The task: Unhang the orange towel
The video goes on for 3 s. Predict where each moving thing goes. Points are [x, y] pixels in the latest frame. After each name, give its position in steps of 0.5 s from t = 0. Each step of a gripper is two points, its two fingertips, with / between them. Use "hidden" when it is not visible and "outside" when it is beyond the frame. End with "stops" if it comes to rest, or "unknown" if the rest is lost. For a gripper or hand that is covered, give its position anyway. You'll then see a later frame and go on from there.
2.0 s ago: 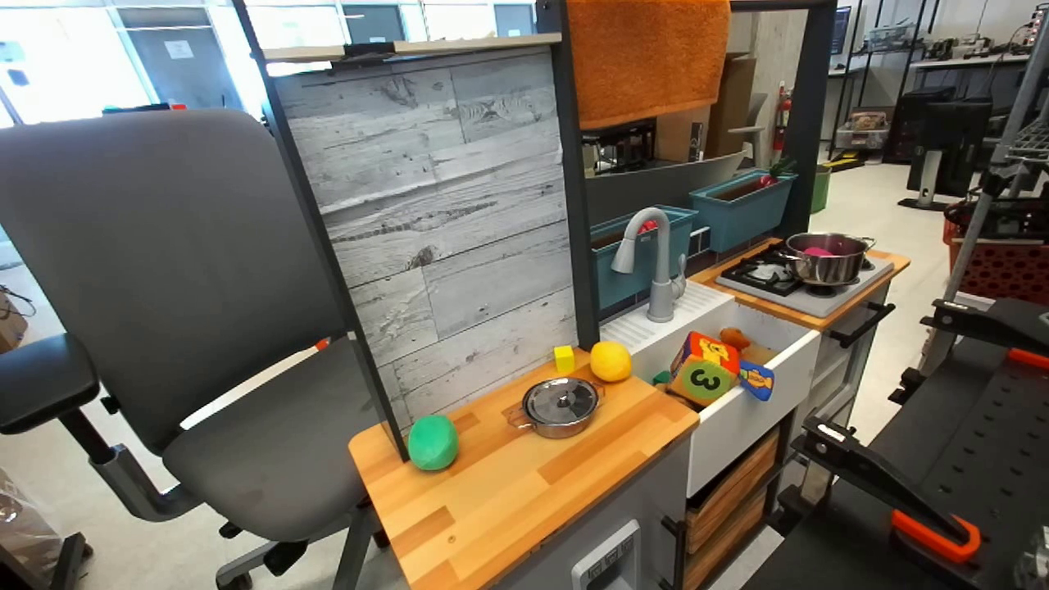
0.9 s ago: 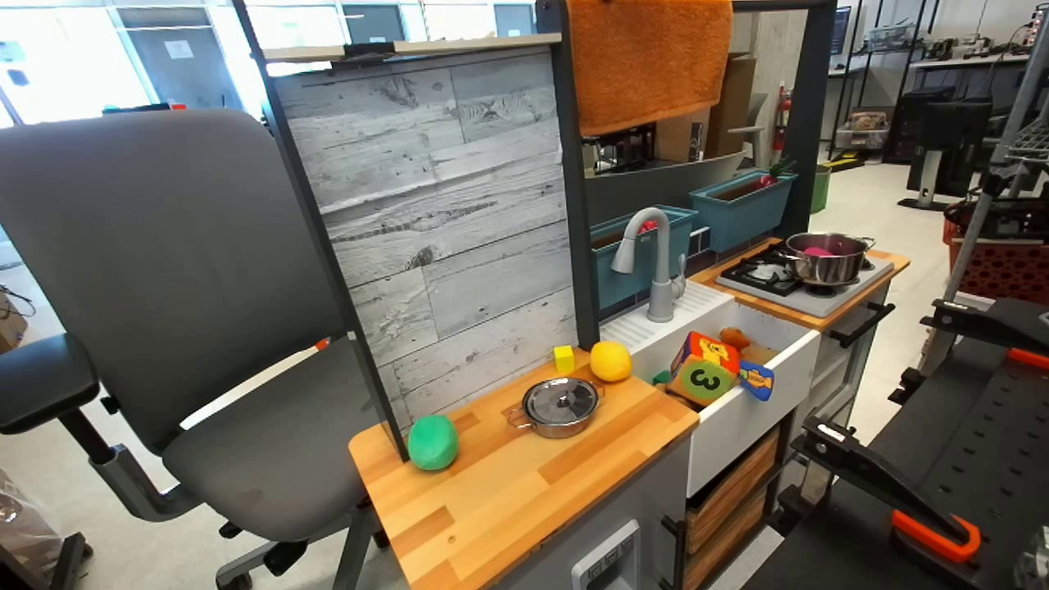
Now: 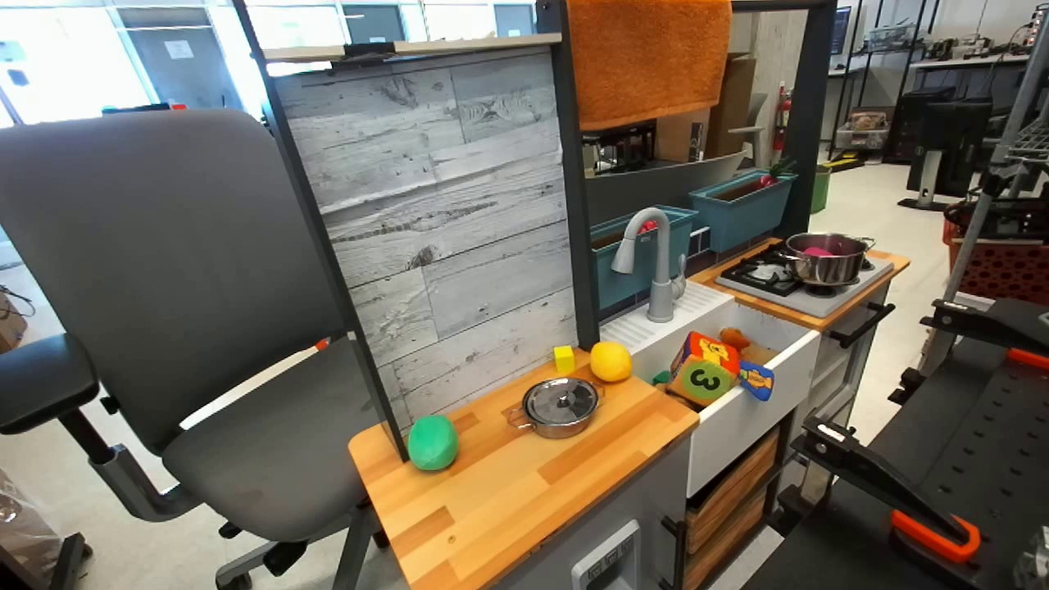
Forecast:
orange towel: [649, 57] [649, 57] [650, 51] [651, 41] [687, 80] [733, 131] [715, 207]
black robot gripper: outside outside outside outside outside [710, 8]/[721, 5] [700, 102]/[715, 98]

